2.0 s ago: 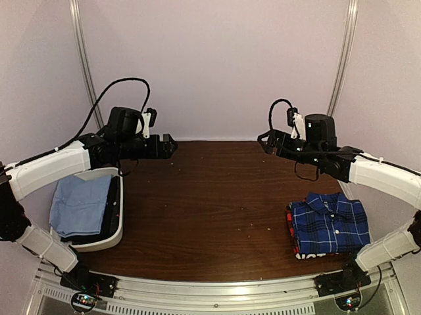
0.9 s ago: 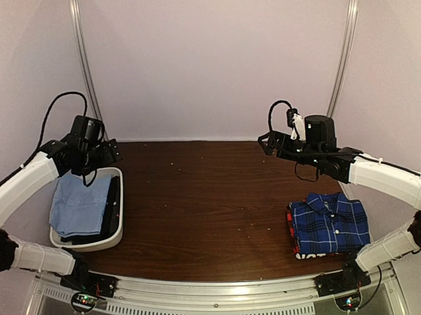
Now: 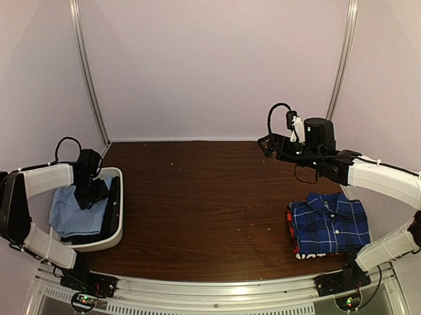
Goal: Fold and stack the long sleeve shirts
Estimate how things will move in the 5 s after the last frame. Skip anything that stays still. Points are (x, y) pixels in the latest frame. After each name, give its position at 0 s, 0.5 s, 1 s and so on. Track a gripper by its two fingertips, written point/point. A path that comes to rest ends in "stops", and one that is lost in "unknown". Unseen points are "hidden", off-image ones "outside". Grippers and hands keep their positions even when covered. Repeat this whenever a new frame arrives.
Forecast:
light blue long sleeve shirt: (80, 206) (79, 204) (98, 162) (181, 154) (228, 175) (222, 193) (220, 197) (220, 197) (220, 197) (223, 197) (226, 197)
robot's left gripper: (88, 205)/(104, 196) (93, 196)/(94, 196) (90, 137)/(90, 137) (169, 106)/(169, 106) (209, 111)/(209, 110) (192, 158)/(210, 155) (175, 193)/(193, 194) (163, 211)/(181, 212) (170, 214)/(181, 215) (183, 205)/(183, 205) (182, 137)/(182, 137)
robot's right gripper: (259, 141)/(279, 146) (259, 143)/(280, 148) (258, 144)/(278, 148) (260, 143)/(281, 148) (278, 125)/(300, 132) (256, 157)/(277, 157) (241, 191)/(259, 185) (239, 203)/(254, 198) (236, 202)/(247, 200) (238, 197)/(238, 197) (230, 150)/(230, 150)

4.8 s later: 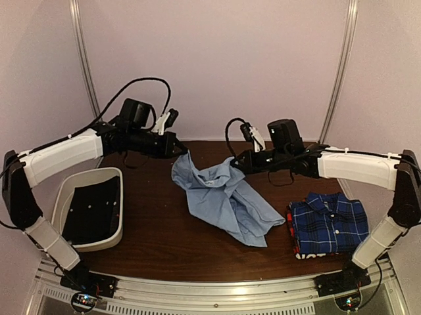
light blue long sleeve shirt: (226, 201) (228, 188) (229, 192) (230, 193) (229, 193) (225, 190) (218, 189) (213, 191) (210, 193) (207, 192) (206, 192)
robot's left gripper: (186, 151)/(186, 151) (173, 144)/(183, 138) (167, 160)/(182, 153) (198, 203)/(215, 204) (210, 219)/(225, 222) (202, 213)/(202, 213) (156, 169)/(156, 169) (138, 131)/(138, 131) (132, 127)/(132, 127) (127, 125)/(127, 125) (128, 125)/(128, 125)
robot's right gripper: (232, 164)/(232, 164) (234, 146)/(247, 149) (239, 160)/(256, 162) (242, 183)/(260, 182) (242, 183)/(260, 182) (241, 192)/(256, 189) (246, 212)/(250, 210) (229, 230)/(233, 228) (237, 193)/(251, 191) (251, 190)/(268, 189) (242, 187)/(256, 183)

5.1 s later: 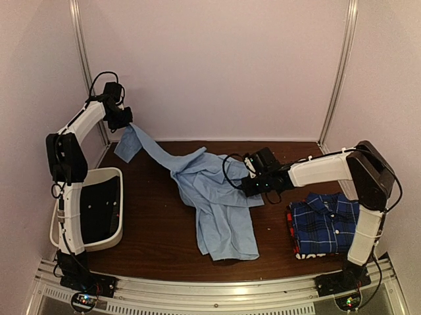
light blue long sleeve shirt: (206, 192) (206, 192) (210, 186) (208, 181) (209, 182) (215, 185) stops
robot's left gripper: (128, 125)/(128, 125) (127, 125)/(127, 125) (116, 127)/(116, 127) (104, 129)/(104, 129) (99, 133)/(99, 133) (98, 133)/(98, 132) (123, 135)/(126, 134) (147, 170)/(155, 170) (159, 215)/(168, 215) (169, 225)/(176, 225) (165, 229)/(165, 229)
robot's right gripper: (242, 187)/(254, 184) (253, 180)/(253, 180) (306, 134)/(307, 134) (330, 129)/(330, 129) (336, 128)/(336, 128) (342, 128)/(343, 128) (311, 136)/(321, 138) (262, 170)/(273, 169) (247, 213)/(257, 210) (241, 228)/(247, 226) (243, 238)/(249, 236)

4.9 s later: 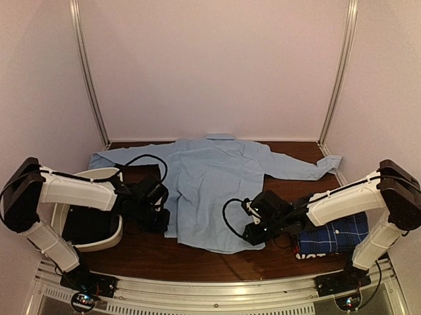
light blue long sleeve shirt: (215, 187) (210, 192) (207, 195) (206, 196) (206, 196) (206, 196) (206, 196) (206, 196) (202, 198) (198, 199) (198, 199)
robot's left gripper: (166, 229)/(166, 229) (144, 236)/(144, 236) (136, 241)/(136, 241) (135, 223)/(145, 227) (164, 193)/(176, 196) (182, 180)/(192, 182) (183, 181)/(193, 183) (183, 181)/(193, 182) (182, 181)/(192, 181) (185, 184)/(194, 183) (186, 186)/(196, 185)
robot's right gripper: (243, 238)/(249, 236) (253, 243)/(259, 240) (257, 246)/(263, 244) (255, 214)/(269, 211) (293, 155)/(313, 162) (323, 162)/(338, 175) (325, 157)/(331, 165) (323, 155)/(323, 155) (264, 144)/(265, 144) (229, 168)/(232, 168) (228, 167)/(243, 165)

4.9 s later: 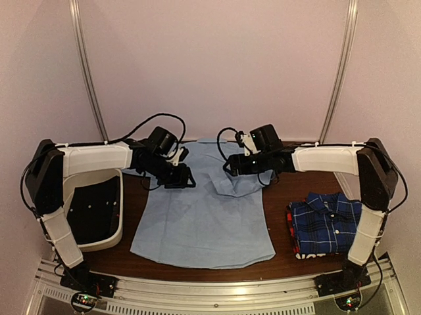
robot's left gripper: (185, 186)/(195, 185) (188, 191)/(198, 189) (183, 195)/(193, 192) (183, 195)/(192, 192) (183, 195)/(193, 192) (186, 193)/(195, 189) (189, 165)/(198, 162) (201, 162)/(209, 161) (205, 163)/(210, 162) (209, 161)/(211, 160) (210, 161)/(210, 161)
robot's right gripper: (225, 168)/(240, 167) (224, 173)/(237, 171) (214, 178)/(226, 174) (209, 185)/(221, 180) (211, 185)/(219, 182) (213, 178)/(216, 177) (213, 170)/(215, 169) (212, 167)/(213, 166) stops

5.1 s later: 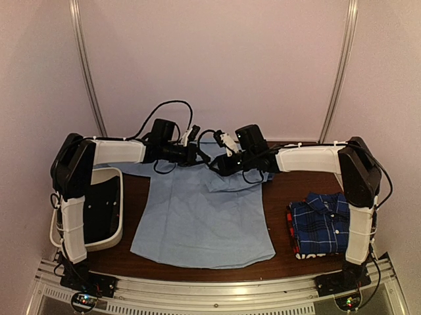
light blue long sleeve shirt: (198, 199) (197, 199) (196, 197) (195, 196) (195, 196) (195, 196) (192, 194) (186, 192) (183, 193) stops
robot's left gripper: (209, 160)/(209, 160) (192, 141)/(192, 141) (176, 107)/(176, 107) (173, 104)/(173, 104) (173, 104)/(173, 104) (173, 103)/(173, 103) (173, 94)/(173, 94) (157, 89)/(157, 89) (153, 97)/(153, 97) (155, 101)/(155, 101) (156, 114)/(156, 114)
robot's right gripper: (210, 168)/(216, 165) (235, 156)/(249, 155) (256, 168)/(270, 171) (257, 205)/(271, 205) (266, 243)/(278, 243) (266, 252)/(274, 253) (257, 241)/(257, 241) (218, 244)/(218, 244) (210, 249)/(210, 249) (212, 228)/(223, 225) (238, 154)/(245, 157)

